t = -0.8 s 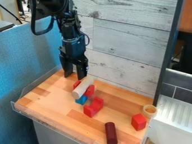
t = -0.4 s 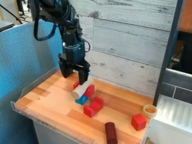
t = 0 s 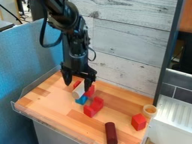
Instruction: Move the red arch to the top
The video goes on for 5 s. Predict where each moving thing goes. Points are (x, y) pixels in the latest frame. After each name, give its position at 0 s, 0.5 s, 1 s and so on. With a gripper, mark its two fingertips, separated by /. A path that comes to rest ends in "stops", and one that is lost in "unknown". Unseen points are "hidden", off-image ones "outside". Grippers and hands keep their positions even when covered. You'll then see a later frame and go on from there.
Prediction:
red arch block: (94, 107) (94, 107) (94, 107) (94, 107) (94, 107) (94, 107) (94, 107) (95, 107) (98, 108) (107, 112) hidden
black robot gripper: (68, 85)/(86, 91) (77, 98)/(98, 101) (75, 102)/(97, 101) (71, 105)/(92, 101) (74, 110)/(94, 104) (77, 113)/(96, 105) (81, 114)/(98, 105) (85, 114)/(98, 108) (89, 113)/(95, 111) (100, 115)/(106, 112) (110, 108)/(116, 106)

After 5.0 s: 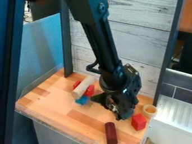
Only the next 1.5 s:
red cube: (139, 122) (140, 123) (141, 125) (142, 126)
black robot gripper: (110, 108)/(116, 106) (109, 111)/(119, 111) (108, 114)/(122, 116) (107, 116)/(125, 120)

